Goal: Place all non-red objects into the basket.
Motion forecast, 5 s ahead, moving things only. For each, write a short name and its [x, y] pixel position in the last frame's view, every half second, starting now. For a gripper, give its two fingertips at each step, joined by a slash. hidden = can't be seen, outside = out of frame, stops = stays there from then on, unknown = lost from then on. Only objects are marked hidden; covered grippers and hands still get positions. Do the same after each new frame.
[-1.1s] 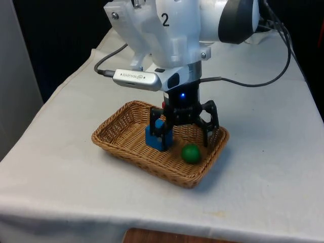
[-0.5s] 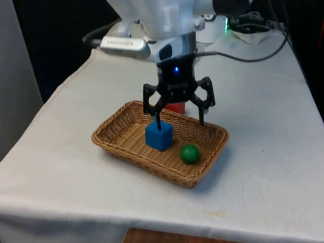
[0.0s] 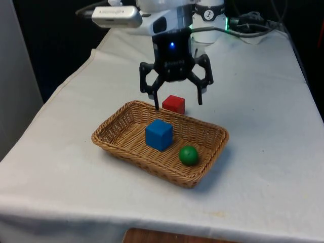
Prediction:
black robot gripper: [157, 109]/[200, 104] [161, 90]/[204, 85] [173, 76]/[214, 69] [179, 66]/[220, 58] [186, 57]/[226, 48] [185, 51]/[225, 43] [177, 49]/[216, 45] [168, 48]/[206, 48] [162, 45]/[201, 48] [164, 42]/[202, 46] [169, 38]/[206, 41]

